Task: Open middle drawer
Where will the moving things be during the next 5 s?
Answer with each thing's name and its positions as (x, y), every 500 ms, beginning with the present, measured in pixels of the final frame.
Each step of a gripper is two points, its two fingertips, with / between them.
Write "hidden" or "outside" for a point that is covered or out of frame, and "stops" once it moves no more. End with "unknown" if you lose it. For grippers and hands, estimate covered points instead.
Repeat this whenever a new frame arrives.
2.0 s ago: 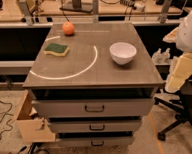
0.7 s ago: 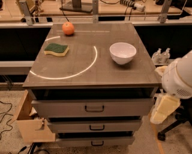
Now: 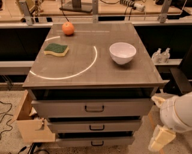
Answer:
robot gripper: (152, 98)/(152, 149) (150, 107)/(150, 153) (148, 114)/(149, 153) (145, 119)/(146, 153) (139, 125)/(142, 153) (134, 128)/(137, 153) (130, 126)/(133, 153) (128, 124)/(132, 153) (125, 119)/(130, 153) (121, 117)/(126, 152) (115, 117)/(121, 153)

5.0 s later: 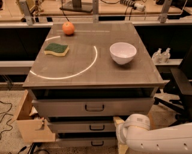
grey drawer with black handle: (95, 126) (95, 126) (95, 126) (95, 126) (95, 126) (95, 126) (95, 126) (95, 128) (95, 131) (95, 132) (95, 134)
robot gripper: (115, 117)/(121, 153) (109, 122)/(115, 153) (104, 125)/(110, 153) (101, 126)/(107, 153) (98, 127)/(105, 153) (96, 127)/(102, 153) (93, 128)/(100, 153) (93, 131)/(98, 150) (94, 137)/(97, 143) (95, 140)/(97, 144) (98, 143)/(100, 148)

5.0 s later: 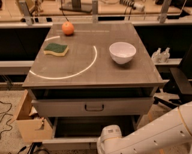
robot gripper: (98, 143)/(100, 148) (98, 143)/(101, 147) (100, 138)/(103, 144) (106, 130)/(108, 134) (111, 128)/(112, 132) (113, 130)/(114, 134) (114, 134)/(116, 138) (115, 134)/(116, 138) (116, 132)/(117, 136) (118, 130)/(119, 134) (116, 130)/(118, 134)

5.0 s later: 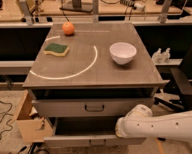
grey drawer with black handle: (95, 132) (95, 133) (95, 134) (95, 136) (95, 138) (95, 141) (95, 144) (95, 145) (95, 146) stops
robot gripper: (116, 130)/(118, 134) (115, 130)/(116, 135) (114, 132)/(115, 137) (114, 135)/(115, 140) (113, 139)/(115, 143) (114, 147)/(116, 150) (115, 153)/(117, 153) stops

